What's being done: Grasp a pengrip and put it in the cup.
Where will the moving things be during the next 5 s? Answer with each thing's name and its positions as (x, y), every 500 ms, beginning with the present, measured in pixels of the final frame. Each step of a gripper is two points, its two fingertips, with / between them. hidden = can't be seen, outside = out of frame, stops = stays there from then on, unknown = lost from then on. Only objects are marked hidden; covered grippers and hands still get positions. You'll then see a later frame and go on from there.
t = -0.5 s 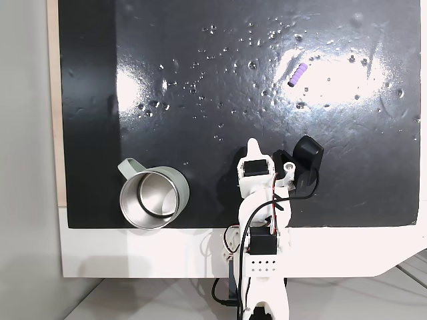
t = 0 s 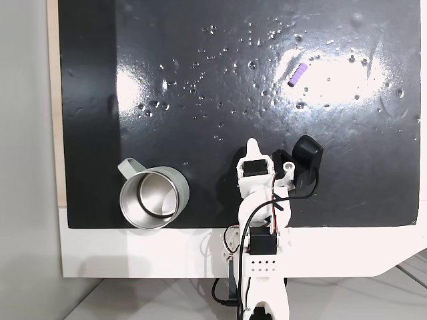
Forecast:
gripper: (259, 142)/(259, 142) (266, 135)/(266, 135) (297, 107)/(297, 107) (313, 87)/(309, 80) (301, 95)/(285, 78) (312, 85)/(295, 67) (312, 78)/(296, 61) (307, 77)/(304, 74) (290, 74)/(289, 73) (230, 110)/(229, 110) (181, 159)/(180, 159)

